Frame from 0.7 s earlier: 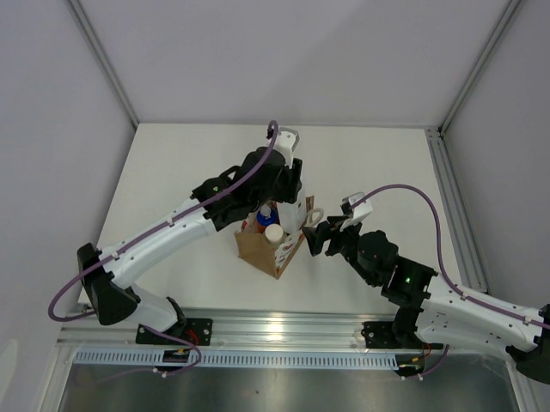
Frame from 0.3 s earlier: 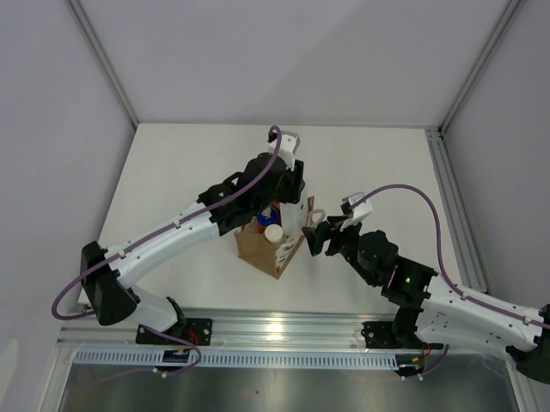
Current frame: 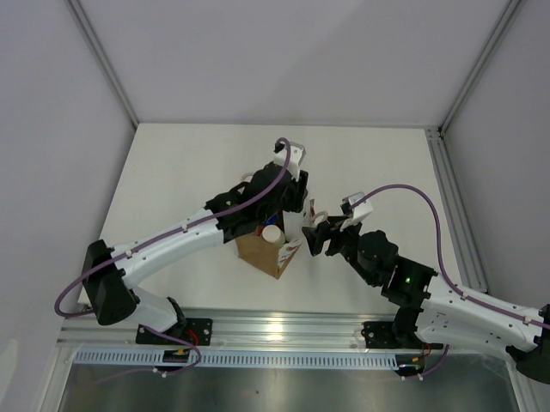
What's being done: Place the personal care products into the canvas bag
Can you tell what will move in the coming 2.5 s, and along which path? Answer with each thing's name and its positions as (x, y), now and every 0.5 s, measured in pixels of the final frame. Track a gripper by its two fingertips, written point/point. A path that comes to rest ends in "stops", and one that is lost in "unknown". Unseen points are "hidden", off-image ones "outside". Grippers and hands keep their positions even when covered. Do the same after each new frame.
robot's left gripper: (290, 186)/(306, 192) (292, 194)/(298, 197) (271, 185)/(303, 197) (232, 205)/(264, 214) (220, 212)/(251, 219) (221, 211)/(251, 219)
robot's right gripper: (303, 227)/(327, 217) (303, 227)/(327, 217) (303, 227)/(326, 218) (305, 225)/(329, 216) (321, 213)/(352, 211) (327, 207)/(359, 211)

